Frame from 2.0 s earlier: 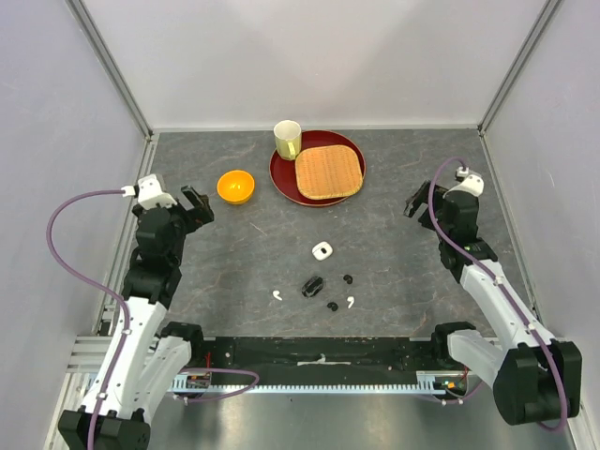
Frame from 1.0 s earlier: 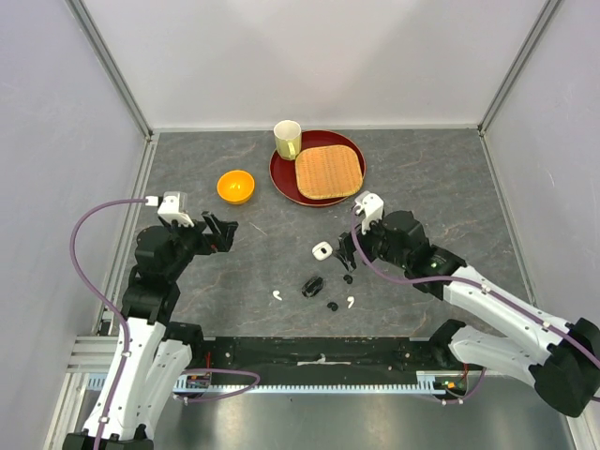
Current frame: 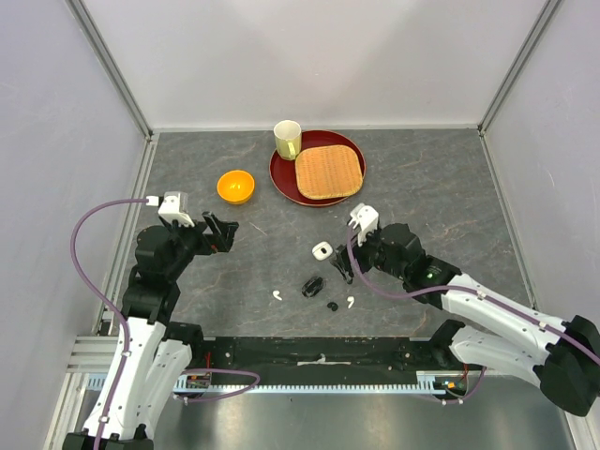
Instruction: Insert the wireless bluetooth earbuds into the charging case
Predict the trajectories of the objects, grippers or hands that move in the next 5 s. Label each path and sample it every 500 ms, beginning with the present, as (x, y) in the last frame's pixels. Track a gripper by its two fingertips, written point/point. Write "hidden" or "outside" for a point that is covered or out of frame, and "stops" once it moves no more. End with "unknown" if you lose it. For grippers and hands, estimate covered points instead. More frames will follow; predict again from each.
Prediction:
robot's right gripper: (331, 259)/(352, 238) (337, 289)/(341, 256) (328, 299)/(323, 269) (320, 298)/(312, 275) (319, 299)/(312, 278) (319, 299)/(311, 280) (313, 290)/(309, 277) (312, 292)/(308, 273) (313, 281)/(309, 255) (320, 285)/(316, 261) (314, 290)/(308, 268)

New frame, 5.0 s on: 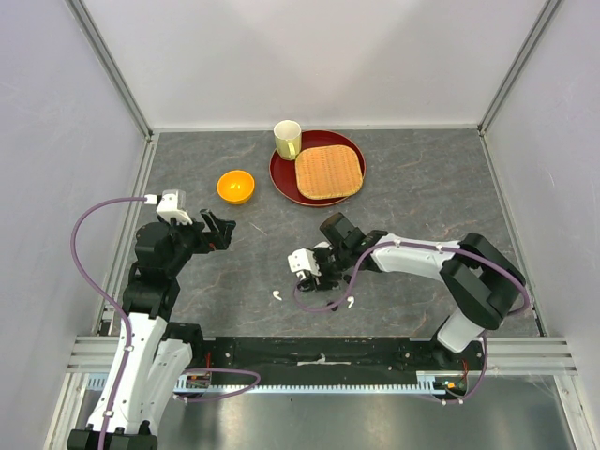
black charging case: (307, 283) (305, 277) (302, 271) (296, 258) (292, 246) (292, 244) (294, 246) (295, 247) (293, 246) (284, 242) (277, 232)
robot's left gripper: (206, 223)/(232, 221) (206, 223)/(232, 221) (207, 222)/(233, 221) (226, 217)/(248, 223) (256, 231)/(267, 236) (281, 246)/(292, 251) (291, 247)/(297, 249) (294, 248)/(300, 250) (297, 248)/(301, 249) (281, 242)/(285, 244) (275, 232)/(279, 234)
robot's right gripper: (314, 290)/(308, 269) (314, 293)/(308, 276) (313, 290)/(310, 278) (300, 260)/(301, 246) (294, 252)/(298, 239) (294, 253)/(298, 239) (295, 255)/(299, 241) (295, 256)/(300, 242) (296, 258)/(303, 240) (302, 261)/(320, 232) (326, 222)/(355, 221)

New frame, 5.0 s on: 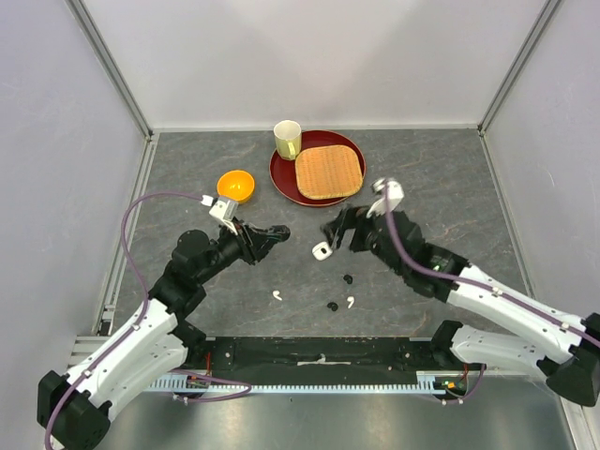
robot's left gripper: (275, 233)/(280, 235) (265, 231)/(270, 235) (261, 236)/(265, 242) (269, 236)/(273, 242) (272, 233)/(276, 238) (276, 237)/(280, 243) (276, 237)/(279, 243) (276, 234)/(284, 244) (276, 230)/(283, 241) (285, 232)/(289, 239) (285, 233)/(288, 239)
robot's right gripper: (323, 225)/(352, 222) (328, 226)/(354, 233) (296, 235)/(308, 250) (280, 229)/(284, 251) (275, 230)/(276, 249) (274, 232)/(275, 246) stops

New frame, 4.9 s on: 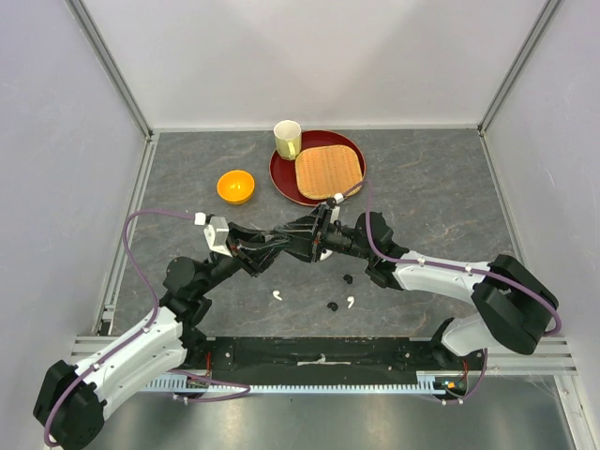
black charging case: (277, 238) (276, 243) (275, 250) (277, 255) (281, 261) (276, 256) (272, 249) stops
robot's left gripper: (285, 233)/(289, 239) (278, 236)/(282, 243) (281, 243)/(284, 250) (287, 251)/(290, 259) (290, 261)/(291, 270) (284, 254)/(286, 263) (283, 248)/(285, 256) (283, 245)/(286, 253) stops
robot's right gripper: (275, 231)/(274, 244) (279, 227)/(287, 243) (282, 252)/(302, 244) (282, 257)/(304, 247) (284, 240)/(306, 236) (288, 234)/(306, 234) (275, 245)/(287, 252) (272, 247)/(277, 255) stops

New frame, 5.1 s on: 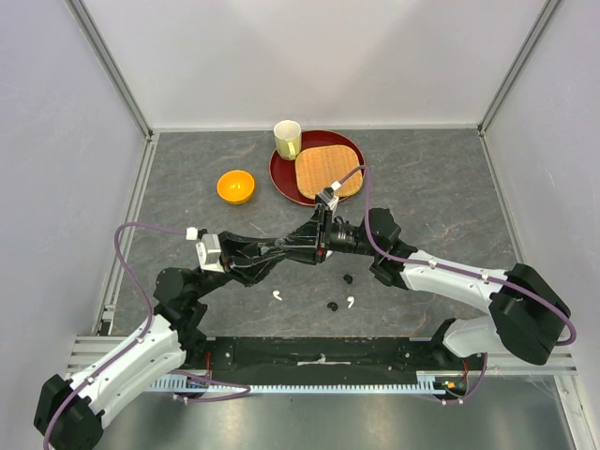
robot's right gripper: (276, 245)/(276, 252) (276, 244)/(276, 251) (276, 243)/(276, 251) (283, 226)/(296, 229) (283, 250)/(305, 243) (284, 248)/(307, 243) (284, 236)/(305, 234) (297, 220)/(316, 218) (340, 237)/(356, 240) (354, 267)/(364, 267) (352, 271)/(361, 271)

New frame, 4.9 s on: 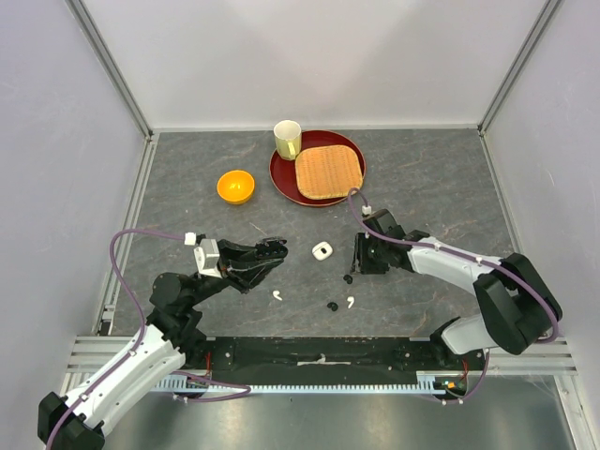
robot's right gripper: (352, 271)/(361, 271) (348, 271)/(357, 271) (349, 272)/(356, 272) (346, 274)/(352, 274) (344, 276)/(350, 277) (343, 278)/(349, 279) (341, 278)/(351, 279) (344, 278)/(350, 278) stops

